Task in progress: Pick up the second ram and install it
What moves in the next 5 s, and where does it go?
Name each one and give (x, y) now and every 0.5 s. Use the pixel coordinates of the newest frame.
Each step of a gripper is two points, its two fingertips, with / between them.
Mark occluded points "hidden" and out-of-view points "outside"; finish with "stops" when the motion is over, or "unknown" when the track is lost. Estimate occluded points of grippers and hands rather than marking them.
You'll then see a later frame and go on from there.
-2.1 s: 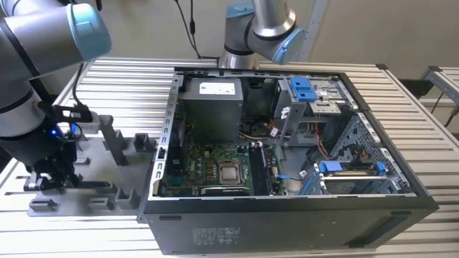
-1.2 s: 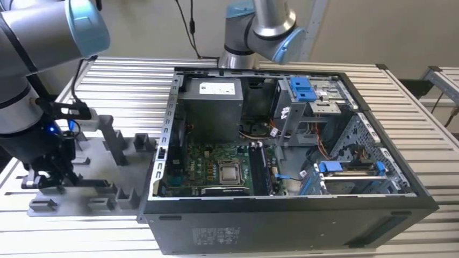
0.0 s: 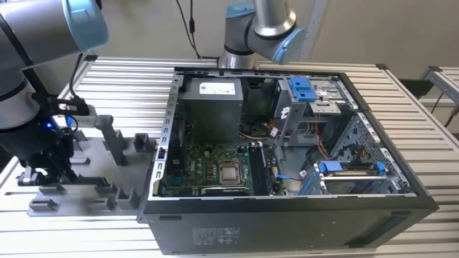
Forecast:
RAM stick: (72, 181) (72, 180) (71, 179) (70, 178) (69, 177) (69, 177) (68, 176) (68, 175) (67, 174) (66, 172) (65, 170)
gripper: (72, 181)/(71, 183) (71, 180)/(70, 182) (70, 179)/(69, 181) (70, 178)/(69, 180) (69, 177)/(68, 179) (68, 176)/(67, 178) (68, 176)/(67, 178) (67, 175)/(66, 177) (66, 174)/(65, 176) (64, 172)/(63, 174) (63, 170)/(62, 172)

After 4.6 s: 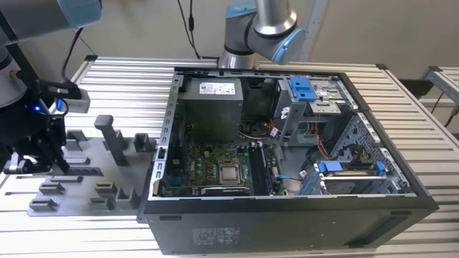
RAM stick: (66, 171) (65, 170) (64, 169) (64, 168) (63, 167) (62, 166) (61, 165) (60, 163) (59, 162) (57, 160) (56, 158)
gripper: (64, 171)/(63, 173) (63, 170)/(62, 172) (62, 169)/(61, 171) (62, 168)/(61, 170) (61, 168)/(60, 169) (60, 167)/(59, 168) (59, 165)/(58, 167) (58, 164)/(57, 166) (57, 162)/(56, 164) (56, 161)/(55, 162) (53, 158)/(52, 160)

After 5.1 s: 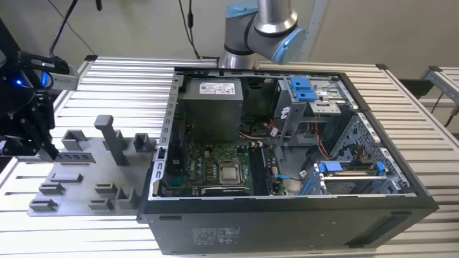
RAM stick: (55, 157) (53, 155) (52, 153) (50, 151) (48, 149) (47, 147) (44, 144) (42, 141) (40, 139) (37, 135) (34, 131)
gripper: (53, 157)/(52, 159) (51, 155)/(50, 157) (50, 153)/(49, 155) (48, 151)/(47, 153) (46, 149)/(45, 151) (45, 146)/(43, 148) (43, 144)/(41, 146) (41, 142)/(39, 143) (39, 139)/(37, 141) (35, 135)/(34, 137) (32, 131)/(31, 133)

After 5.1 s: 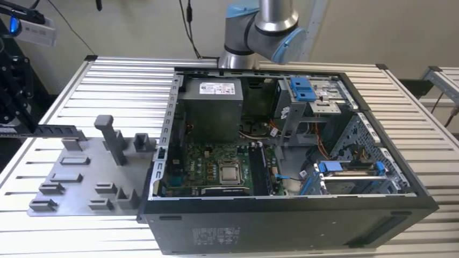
RAM stick: (34, 130) (31, 128) (30, 125) (28, 124) (27, 122) (25, 120) (23, 118) (22, 116) (20, 114) (18, 111) (16, 109)
gripper: (32, 130)/(31, 132) (30, 128)/(28, 130) (28, 125)/(26, 127) (26, 123)/(25, 125) (26, 123)/(24, 125) (24, 120)/(22, 122) (22, 118)/(20, 120) (21, 116)/(19, 118) (20, 115)/(18, 117) (18, 112)/(16, 114) (15, 110)/(14, 112)

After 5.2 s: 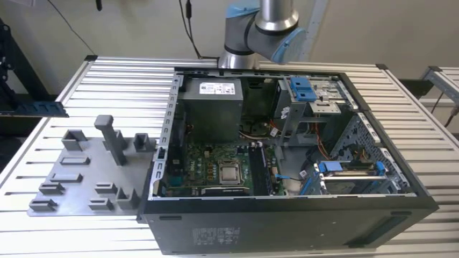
RAM stick: (16, 108) (13, 105) (12, 104) (16, 103) (21, 103) (29, 103) (39, 103) (49, 104) (59, 104) (69, 104) (79, 104)
gripper: (14, 108)/(13, 110) (12, 104)/(10, 106) (11, 104)/(10, 106) (14, 104)/(12, 106) (22, 104)/(20, 106) (31, 104)/(29, 106) (41, 104)/(40, 106) (51, 104)/(49, 106) (61, 104)/(60, 106) (72, 104)/(70, 106) (81, 104)/(80, 106)

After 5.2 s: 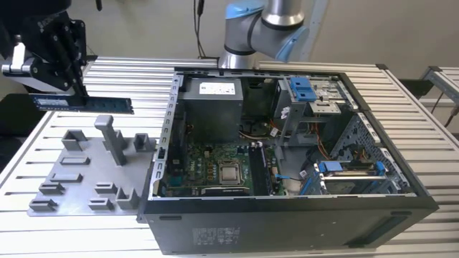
RAM stick: (82, 104) (92, 104) (101, 104) (109, 104) (117, 104) (125, 104) (132, 104) (138, 104) (145, 104) (152, 104) (157, 104)
gripper: (85, 104)/(83, 106) (94, 104)/(93, 106) (104, 104)/(104, 106) (113, 104)/(112, 106) (121, 104)/(120, 106) (127, 104)/(127, 106) (134, 104)/(133, 106) (140, 104)/(139, 106) (146, 104)/(146, 106) (153, 104)/(153, 106) (160, 104)/(160, 106)

